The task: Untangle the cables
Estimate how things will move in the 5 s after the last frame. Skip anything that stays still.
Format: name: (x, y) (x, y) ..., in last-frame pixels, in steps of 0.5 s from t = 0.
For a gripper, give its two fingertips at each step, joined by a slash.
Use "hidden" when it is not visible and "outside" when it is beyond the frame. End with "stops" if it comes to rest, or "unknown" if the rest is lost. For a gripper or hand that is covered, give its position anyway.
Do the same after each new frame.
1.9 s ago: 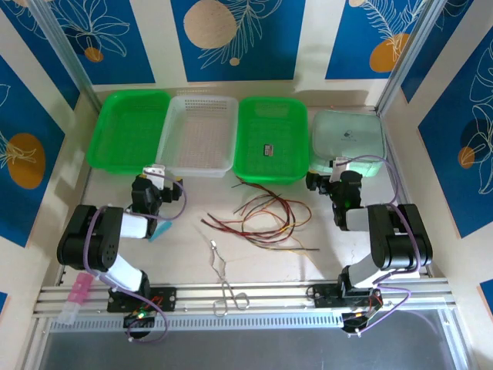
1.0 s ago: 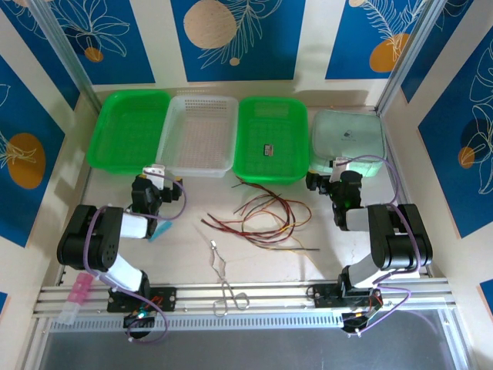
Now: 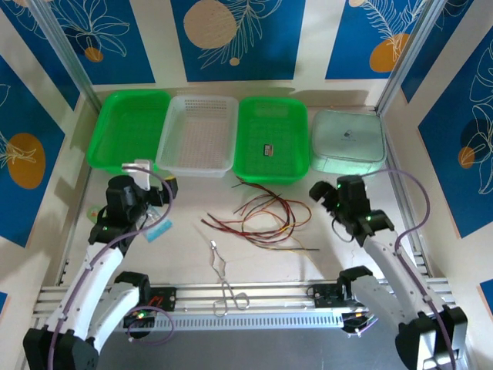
red cable: (273, 217) (273, 217) (273, 217) (274, 217) (274, 217) (280, 214) (293, 205) (308, 193) (317, 176) (315, 151) (314, 126)
yellow cable: (287, 217) (287, 217) (287, 217) (287, 217) (288, 216) (293, 212) (305, 199) (316, 180) (320, 159) (315, 133) (311, 107)
robot's left gripper: (145, 176)/(171, 178) (169, 199)/(194, 203) (184, 204)/(207, 210) (193, 202)/(216, 211) (195, 199)/(219, 208) (195, 198)/(220, 207) (200, 197)/(224, 207) (206, 190)/(230, 200) (222, 181)/(242, 194) (251, 180)/(269, 197) (283, 161)/(298, 176)
robot's right gripper: (319, 190)/(340, 208) (295, 215)/(309, 233) (289, 212)/(295, 223) (291, 218)/(294, 224) (290, 215)/(296, 228) (297, 218)/(297, 219) (310, 207)/(310, 207) (328, 185)/(328, 185) (320, 172)/(320, 172) (313, 147)/(313, 147) (314, 119)/(314, 119)

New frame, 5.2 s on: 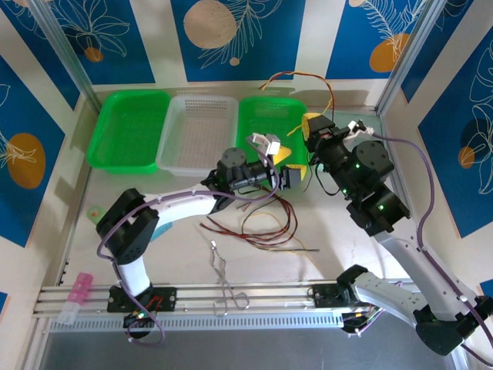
red cable: (313, 116) (312, 103) (315, 111) (299, 119) (266, 130) (233, 139) (191, 147) (165, 139) (158, 113) (120, 108) (143, 121)
yellow cable: (309, 97) (304, 87) (316, 82) (319, 79) (320, 91) (322, 107) (339, 105) (314, 112) (256, 127) (203, 126) (205, 140)
robot's left gripper: (291, 153)/(305, 168) (307, 148)/(317, 158) (303, 159)/(304, 159) (274, 163)/(275, 163) (232, 164)/(232, 164) (194, 164)/(194, 164) (174, 160)/(174, 159) (164, 130)/(164, 130) (140, 107)/(141, 107) (107, 87)/(108, 87) (116, 101)/(117, 101)
robot's right gripper: (307, 116)/(307, 116) (302, 108)/(302, 108) (319, 104)/(319, 104) (345, 82)/(345, 82) (367, 70)/(366, 70) (378, 73)/(378, 73) (396, 76)/(396, 76) (350, 87)/(350, 87) (268, 96)/(268, 96) (198, 92)/(198, 92) (188, 125)/(196, 134)

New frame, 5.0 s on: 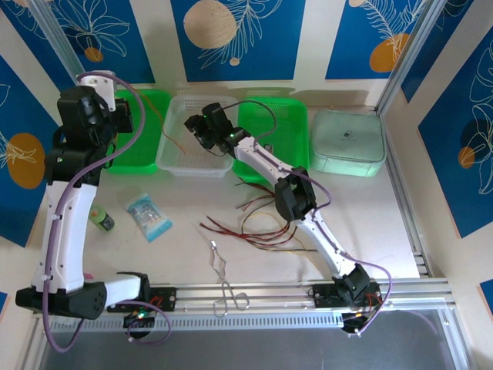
red cable: (143, 121) (125, 116) (130, 110) (120, 114) (141, 128) (142, 130) (142, 128) (145, 130) (147, 132) (151, 134) (151, 135)
robot's left gripper: (116, 101)/(116, 101) (101, 88)/(102, 88) (100, 77)/(100, 78) (95, 84)/(96, 84) (137, 132)/(138, 132) (135, 136)/(135, 136) (137, 130)/(137, 130) (134, 139)/(150, 130) (128, 131)/(146, 121) (142, 130)/(154, 122) (149, 136)/(163, 129)
robot's right gripper: (188, 125)/(197, 135) (189, 102)/(203, 119) (209, 95)/(221, 113) (249, 94)/(260, 112) (271, 128)/(281, 145) (291, 134)/(301, 151) (293, 139)/(303, 156) (293, 140)/(303, 157) (298, 143)/(308, 160) stops

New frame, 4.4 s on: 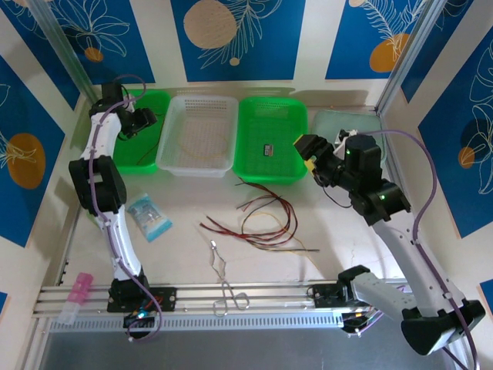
robot's left gripper: (140, 130)/(153, 123) (148, 134)/(162, 126) (149, 137)/(164, 130) (149, 134)/(162, 127) (148, 136)/(162, 129) (145, 133)/(160, 126) (154, 145)/(173, 141) (180, 197)/(198, 196) (177, 210)/(195, 206) (176, 224)/(193, 219) (176, 226)/(192, 220)
robot's right gripper: (297, 143)/(308, 160) (295, 143)/(306, 160) (295, 143)/(306, 160) (297, 143)/(308, 160) (299, 142)/(309, 160) (298, 148)/(309, 164) (293, 208)/(309, 223) (267, 224)/(282, 235) (229, 216)/(243, 211) (223, 225)/(230, 219) (226, 232)/(231, 227)

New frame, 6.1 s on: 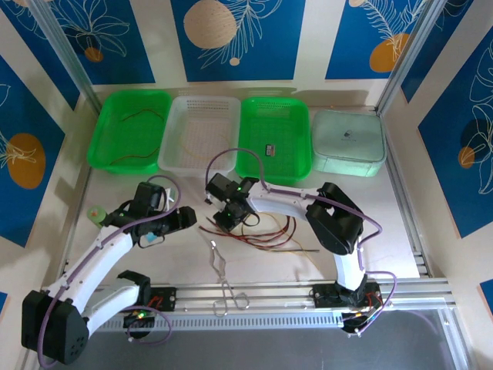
red cable: (260, 217) (260, 217) (260, 217) (259, 213) (255, 201) (248, 193) (241, 195) (239, 197) stops
black cable: (261, 216) (261, 216) (261, 216) (259, 212) (255, 200) (249, 192) (242, 194) (240, 196) stops
robot's left gripper: (176, 225)/(193, 219) (176, 224)/(193, 218) (176, 224)/(193, 218) (176, 215)/(194, 208) (177, 176)/(194, 171) (192, 160)/(201, 157) (221, 163)/(224, 163) (225, 163)/(230, 163) (221, 165)/(226, 165) (223, 167)/(224, 167) (226, 170)/(226, 170)
robot's right gripper: (225, 225)/(228, 223) (225, 230)/(229, 226) (227, 231)/(228, 229) (228, 218)/(228, 218) (239, 185)/(239, 185) (245, 158)/(245, 158) (229, 172)/(229, 172) (229, 177)/(229, 177) (229, 177)/(229, 177) (227, 178)/(227, 178) (238, 167)/(248, 163)

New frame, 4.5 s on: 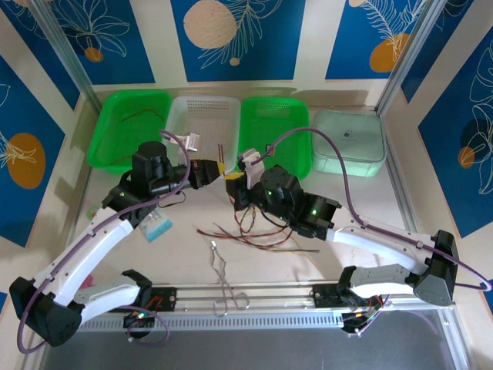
red cable: (239, 197) (240, 200) (242, 203) (243, 205) (240, 208) (238, 211) (239, 207) (243, 184) (253, 156) (232, 131) (210, 106)
black cable: (240, 197) (240, 199) (242, 201) (242, 203) (240, 205) (238, 207) (239, 203) (247, 174) (262, 144) (273, 127) (285, 110)
robot's left gripper: (223, 167)/(224, 167) (226, 170)/(226, 170) (235, 176)/(235, 176) (236, 178)/(236, 179) (233, 190)/(233, 190) (232, 192)/(232, 192) (231, 191)/(231, 191) (231, 157)/(231, 157) (223, 115)/(223, 116) (184, 83)/(184, 83) (136, 81)/(136, 82)
robot's right gripper: (227, 178)/(227, 178) (237, 167)/(247, 163) (255, 160)/(262, 158) (252, 161)/(258, 161) (241, 162)/(247, 162) (225, 168)/(231, 168) (231, 166)/(231, 166) (266, 123)/(266, 123) (301, 86)/(301, 86) (336, 77)/(336, 78) (388, 84)/(388, 84)

